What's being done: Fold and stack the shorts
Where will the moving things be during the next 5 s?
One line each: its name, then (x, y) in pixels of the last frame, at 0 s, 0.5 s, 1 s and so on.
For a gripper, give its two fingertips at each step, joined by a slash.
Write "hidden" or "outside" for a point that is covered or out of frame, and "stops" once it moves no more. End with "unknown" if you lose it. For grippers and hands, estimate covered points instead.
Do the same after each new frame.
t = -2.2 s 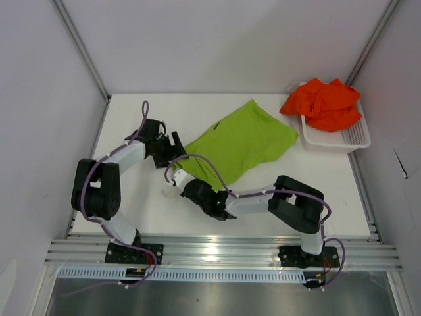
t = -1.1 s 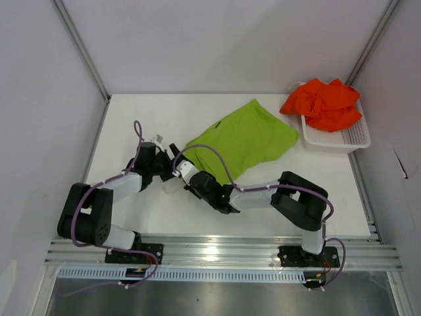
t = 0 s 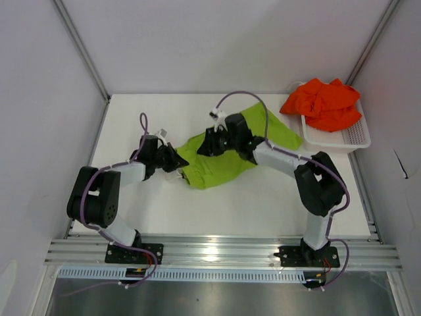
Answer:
lime green shorts: (239, 146) (238, 150) (233, 158) (217, 176) (219, 174) (224, 167) (220, 165) (218, 165) (215, 168) (218, 168) (223, 166)
robot's left gripper: (188, 164)/(188, 164) (185, 169)/(185, 169) (181, 159)/(181, 159) (169, 139)/(169, 139) (174, 148)/(174, 148) (170, 142)/(170, 142) (168, 139)/(168, 139) (168, 135)/(168, 135) (178, 123)/(178, 123) (187, 128)/(188, 128) (197, 130)/(197, 130)
robot's right gripper: (197, 153)/(200, 152) (206, 166)/(206, 166) (219, 174)/(219, 174) (198, 196)/(198, 196) (210, 178)/(210, 178) (216, 175)/(218, 176) (205, 178)/(205, 178) (206, 182)/(206, 182) (196, 183)/(196, 183) (188, 173)/(188, 173) (194, 175)/(194, 175)

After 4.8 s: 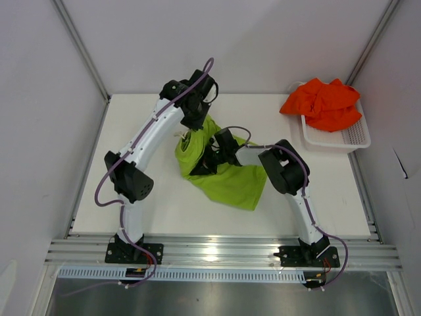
lime green shorts: (221, 167) (224, 165) (227, 162) (228, 162) (229, 162) (233, 165) (238, 168) (242, 171) (247, 169) (248, 166) (245, 164)
robot's left gripper: (194, 129)/(195, 129) (201, 130)/(202, 131) (201, 127)/(202, 127) (202, 129)/(203, 129) (208, 131)/(209, 132) (222, 137)/(223, 137) (243, 147)/(244, 147) (254, 154)/(260, 154) (245, 147)/(266, 146) (222, 155)/(243, 158) (224, 172)/(244, 180)
robot's right gripper: (191, 174)/(191, 174) (195, 173)/(195, 173) (200, 164)/(203, 167) (246, 162)/(250, 165) (263, 165)/(270, 167) (269, 167)/(269, 167) (269, 165)/(269, 165) (271, 164)/(271, 164) (292, 157)/(294, 159) (275, 162)/(283, 174) (272, 167)/(276, 172)

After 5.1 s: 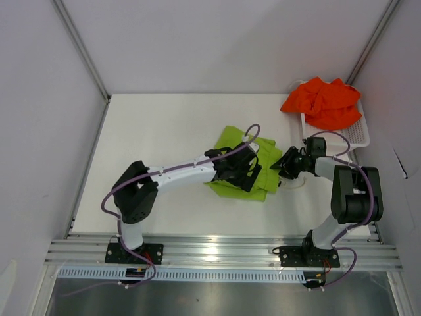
lime green shorts: (245, 163) (241, 162) (238, 162) (235, 162) (231, 166) (221, 173) (217, 177) (218, 177) (217, 177) (213, 171) (205, 169)
robot's left gripper: (230, 176)/(249, 187) (241, 185)/(252, 192) (247, 188)/(254, 192) (252, 194)/(253, 194) (256, 194)/(256, 194) (259, 195)/(259, 195) (245, 187)/(263, 195) (203, 159)/(222, 161) (182, 160)/(202, 160) (178, 159)/(197, 158) (174, 159)/(193, 157)
robot's right gripper: (271, 167)/(275, 172) (269, 165)/(273, 169) (267, 164)/(271, 168) (265, 165)/(267, 168) (260, 162)/(262, 163) (248, 153)/(248, 153) (247, 145)/(258, 154) (246, 168)/(260, 183) (231, 191)/(243, 209) (223, 190)/(225, 193) (206, 191)/(206, 191)

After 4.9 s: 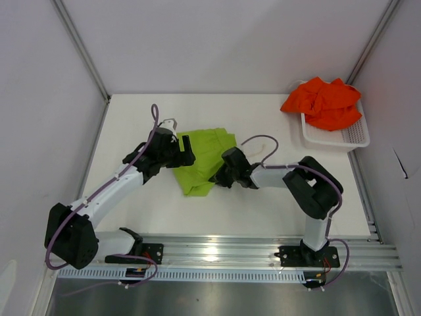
lime green shorts: (204, 160) (208, 189) (205, 189) (180, 191) (133, 196) (124, 196) stops
orange shorts: (324, 103) (324, 103) (324, 103) (324, 103) (324, 103) (324, 103) (324, 103) (324, 103) (319, 99) (304, 87) (286, 77)
robot's left gripper: (174, 160)/(194, 158) (174, 162)/(193, 159) (175, 172)/(193, 170) (162, 157)/(183, 153) (143, 156)/(165, 150) (140, 157)/(163, 151) (145, 158)/(168, 152) (157, 161)/(179, 155) stops
robot's right gripper: (210, 181)/(210, 181) (230, 186)/(232, 187) (225, 180)/(236, 182) (209, 187)/(209, 187) (160, 192)/(160, 192) (144, 191)/(160, 192) (212, 141)/(230, 146) (294, 96)/(310, 109) (308, 105)/(317, 122) (318, 98)/(318, 98) (276, 42)/(276, 42)

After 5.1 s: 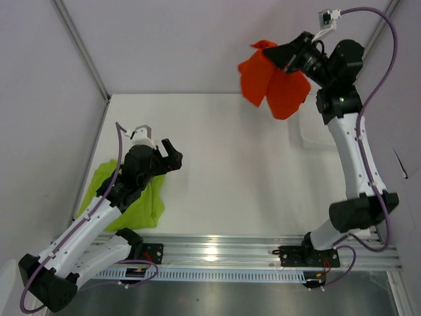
orange shorts: (274, 80) (246, 145) (227, 189) (227, 189) (227, 189) (228, 185) (229, 180) (229, 178) (229, 178) (229, 178) (225, 180)
robot's left gripper: (159, 160)/(181, 154) (154, 160)/(176, 155) (155, 161)/(177, 155) (157, 162)/(179, 157) (155, 164)/(176, 158) (154, 165)/(175, 159) (156, 167)/(177, 162) (165, 179)/(184, 173) (173, 180)/(191, 173) (170, 181)/(187, 172) (170, 189)/(187, 180)
robot's right gripper: (266, 50)/(266, 50) (242, 93)/(251, 95) (231, 163)/(245, 163) (221, 195)/(234, 185) (223, 187)/(227, 183) (223, 110)/(225, 110) (218, 158)/(236, 151) (199, 198)/(213, 187) (201, 196)/(209, 189) (212, 192)/(212, 192) (203, 206)/(203, 206)

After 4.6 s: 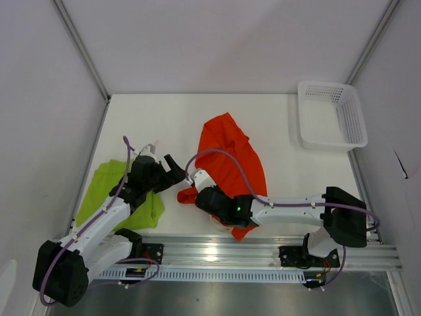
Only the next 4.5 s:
orange shorts: (228, 178) (224, 180) (220, 182) (234, 163) (244, 148) stops
robot's left gripper: (170, 182)/(186, 173) (170, 190)/(187, 181) (170, 187)/(186, 178) (169, 184)/(186, 175) (169, 181)/(186, 172) (160, 171)/(176, 162) (158, 172)/(174, 163) (157, 171)/(173, 161) (152, 168)/(166, 156) (190, 166)/(206, 164)
robot's right gripper: (210, 195)/(210, 195) (202, 213)/(202, 213) (196, 233)/(208, 218) (220, 195)/(220, 195) (225, 182)/(245, 173) (205, 184)/(217, 166) (209, 193)/(215, 175) (216, 180)/(216, 180) (226, 161)/(226, 161) (265, 117)/(265, 117)

